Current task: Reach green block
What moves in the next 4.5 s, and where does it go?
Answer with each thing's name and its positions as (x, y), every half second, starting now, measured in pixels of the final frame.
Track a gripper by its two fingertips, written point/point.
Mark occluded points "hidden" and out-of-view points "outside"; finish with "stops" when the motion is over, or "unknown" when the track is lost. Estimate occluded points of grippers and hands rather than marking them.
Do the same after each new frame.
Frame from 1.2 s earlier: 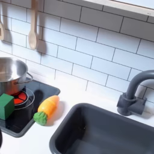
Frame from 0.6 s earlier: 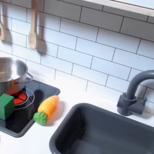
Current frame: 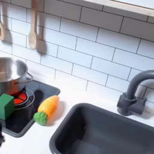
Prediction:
black robot gripper: outside (2, 126)/(0, 119) (8, 105)/(0, 99) (11, 98)/(0, 92) (11, 100)/(0, 95) (11, 105)/(0, 99) (10, 110)/(0, 104) (10, 114)/(0, 109) (12, 118)/(0, 112) (13, 118)/(0, 112)

